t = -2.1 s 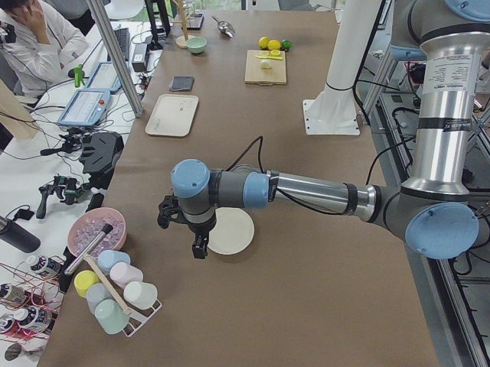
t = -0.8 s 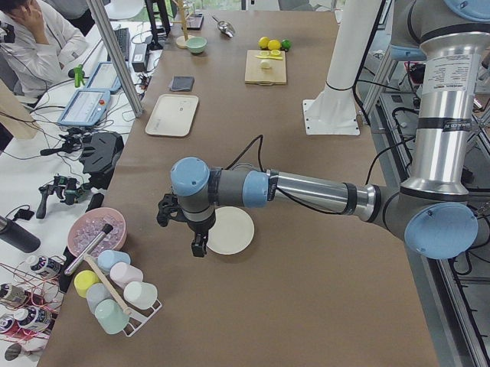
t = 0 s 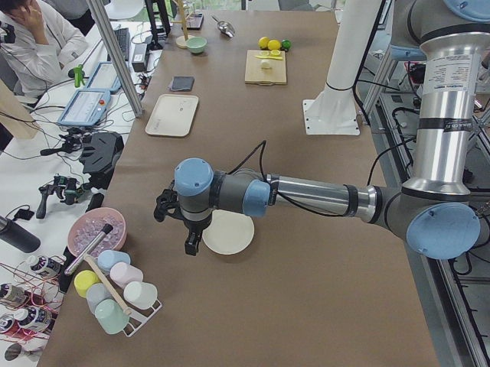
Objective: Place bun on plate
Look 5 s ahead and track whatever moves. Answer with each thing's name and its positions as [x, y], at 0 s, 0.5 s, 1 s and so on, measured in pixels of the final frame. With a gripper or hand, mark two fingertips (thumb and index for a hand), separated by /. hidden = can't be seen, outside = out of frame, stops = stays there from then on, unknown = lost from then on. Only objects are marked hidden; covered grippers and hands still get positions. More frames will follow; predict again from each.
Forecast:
round cream plate: [227, 230] [227, 230] [227, 230] [227, 230] [227, 230] [227, 230] [227, 230] [227, 230] [227, 229] [227, 220] [225, 197]
hand on the left: [17, 17]/[23, 6] [18, 19]/[20, 11] [19, 20]/[16, 16] stops
robot's left gripper: [194, 250]/[203, 223] [184, 235]/[194, 210] [191, 230]/[202, 207] [198, 251]/[207, 228] [204, 269]/[213, 246] [212, 267]/[218, 249] [217, 268]/[222, 251] [221, 266]/[225, 252] [223, 260]/[226, 253] [223, 250]/[224, 249] [216, 224]/[216, 223]
robot's right gripper: [249, 1]/outside [248, 5]/outside [244, 21]/[243, 15] [245, 37]/[246, 32] [247, 45]/[248, 39] stops

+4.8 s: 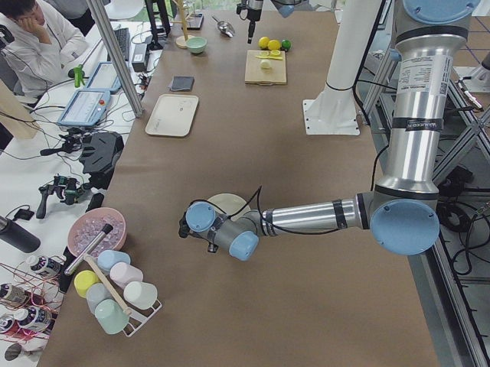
round cream plate: [227, 216] [223, 179] [225, 149] [231, 127] [239, 119] [244, 112] stops
hand on the left: [19, 23]/[15, 19] [19, 23]/[15, 19] [19, 23]/[15, 18] [25, 27]/[22, 23] [52, 49]/[54, 47] [72, 65]/[79, 66] [73, 66]/[81, 68] stops
hand on the right: outside outside outside outside outside [71, 62]/[78, 65] [68, 64]/[74, 66] [64, 65]/[70, 67] [52, 57]/[55, 65] [88, 39]/[94, 43] [115, 28]/[124, 27]
robot's left gripper: [220, 239]/[220, 239] [215, 204]/[215, 203] [219, 167]/[219, 166] [234, 139]/[234, 139] [247, 127]/[247, 127] [245, 125]/[245, 123] [228, 127]/[228, 113] [197, 145]/[203, 128] [184, 166]/[193, 148] [184, 188]/[192, 169] [185, 195]/[192, 175]
robot's right gripper: [248, 44]/[249, 39] [248, 44]/[249, 39] [247, 44]/[248, 39] [248, 44]/[248, 39] [248, 45]/[249, 39] [248, 46]/[249, 40] [251, 53]/[253, 46] [257, 61]/[258, 54] [262, 67]/[263, 59] [263, 69]/[264, 62] [264, 68]/[264, 65]

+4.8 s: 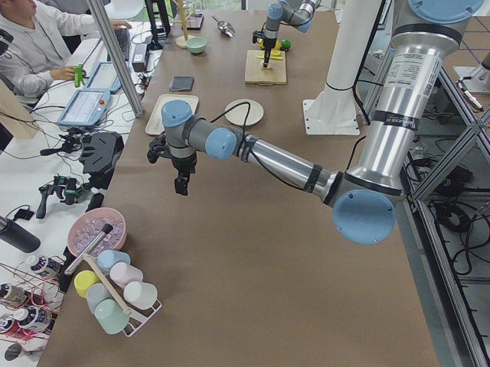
small pale bun: [266, 63] [261, 72] [257, 81] [253, 90] [251, 102] [249, 109] [246, 113] stops
hand on the right: [121, 27]/[130, 26] [110, 29]/[118, 29] [99, 32]/[107, 32] [87, 35]/[95, 35] [55, 54]/[54, 59] [53, 63]/[53, 69] [55, 65]/[56, 70] [55, 64]/[56, 70] [55, 64]/[56, 70] [57, 62]/[57, 68] [59, 60]/[58, 67]
robot's left gripper: [185, 194]/[192, 174] [186, 195]/[193, 175] [188, 194]/[195, 173] [189, 194]/[196, 173] [188, 193]/[196, 173] [189, 195]/[196, 174] [189, 196]/[196, 176] [191, 200]/[197, 179] [200, 225]/[204, 202] [205, 254]/[211, 226] [212, 267]/[216, 237]
robot's right gripper: [263, 68]/[264, 65] [263, 68]/[263, 67] [257, 78]/[257, 77] [251, 92]/[251, 91] [249, 105]/[250, 104] [246, 112]/[247, 110] [244, 114]/[247, 107] [238, 111]/[243, 102] [223, 95]/[228, 87] [212, 64]/[215, 56] [220, 30]/[220, 23]

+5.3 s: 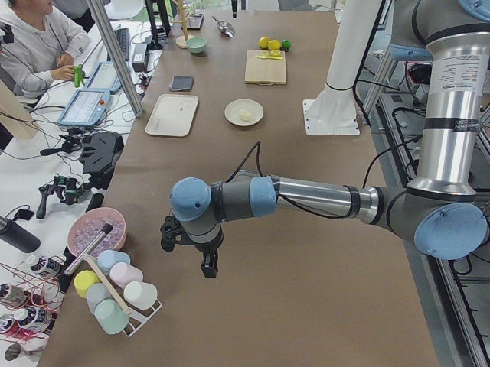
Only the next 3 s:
hand on the right: [60, 58]/[59, 67] [59, 58]/[58, 66] [60, 58]/[59, 65] [62, 56]/[61, 65] [77, 54]/[81, 60] [86, 52]/[93, 55] [82, 49]/[90, 50]
robot's left gripper: [214, 270]/[217, 240] [214, 269]/[217, 239] [211, 266]/[215, 237] [206, 264]/[212, 235] stops
robot's right gripper: [234, 18]/[233, 11] [250, 12]/[249, 5] [253, 11]/[253, 3] stops

